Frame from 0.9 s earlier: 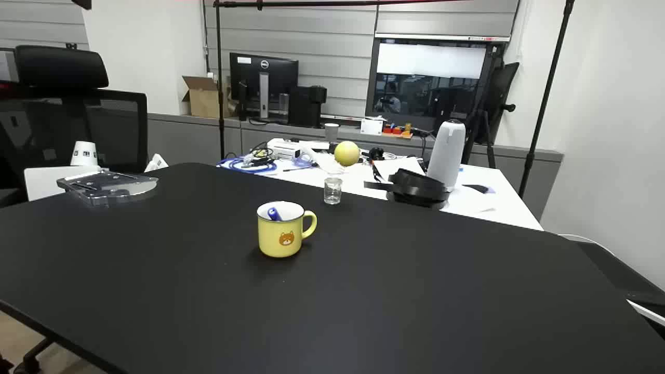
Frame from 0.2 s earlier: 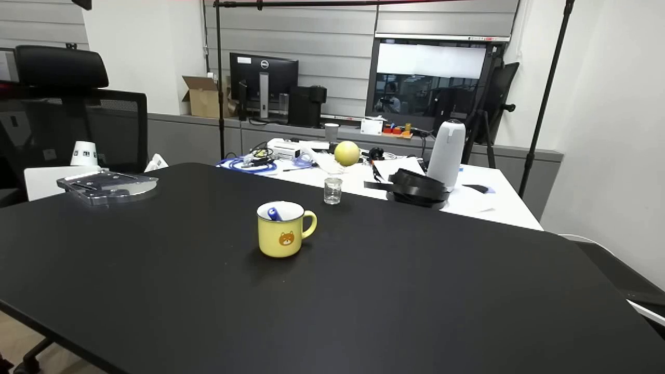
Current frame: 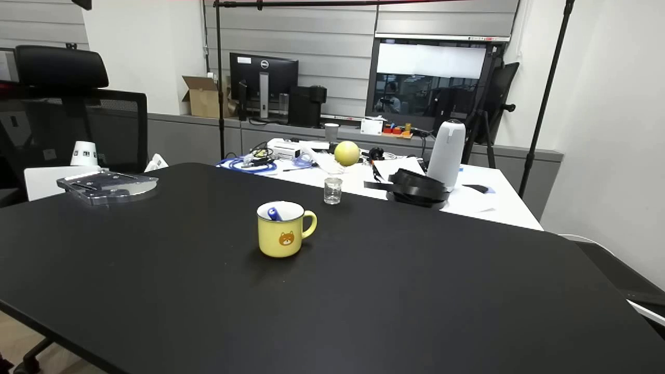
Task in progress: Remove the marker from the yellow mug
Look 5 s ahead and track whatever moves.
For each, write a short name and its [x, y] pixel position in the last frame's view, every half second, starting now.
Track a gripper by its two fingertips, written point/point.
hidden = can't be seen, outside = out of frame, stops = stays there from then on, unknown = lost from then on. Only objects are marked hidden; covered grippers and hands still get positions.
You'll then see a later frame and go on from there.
black two-finger robot gripper: [87, 8]/[139, 0] [120, 20]/[172, 3] [205, 63]/[248, 47] [222, 94]/[264, 79] [233, 111]/[274, 100] [239, 134]/[282, 128] [237, 168]/[286, 172] [237, 181]/[288, 186] [240, 193]/[289, 199] [247, 204]/[290, 210] [257, 212]/[286, 216]

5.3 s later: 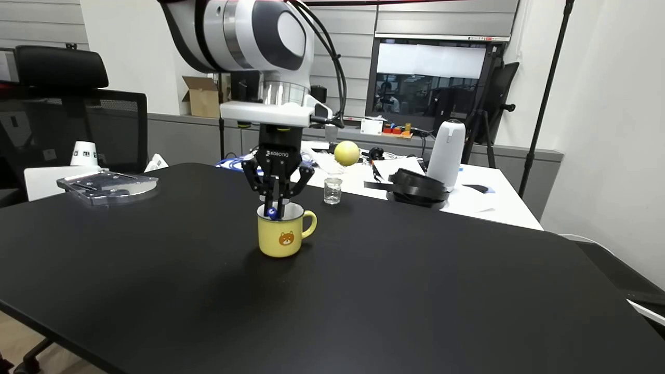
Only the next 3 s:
blue-capped gray marker: [281, 228] [278, 212] [282, 181] [298, 180] [307, 216] [317, 253] [322, 275]
black two-finger robot gripper: [266, 214]/[279, 216] [263, 199]/[277, 201] [267, 170]/[281, 171] [280, 167]/[294, 168] [286, 192]/[305, 198] [292, 218]/[316, 228] [296, 234]/[322, 246]

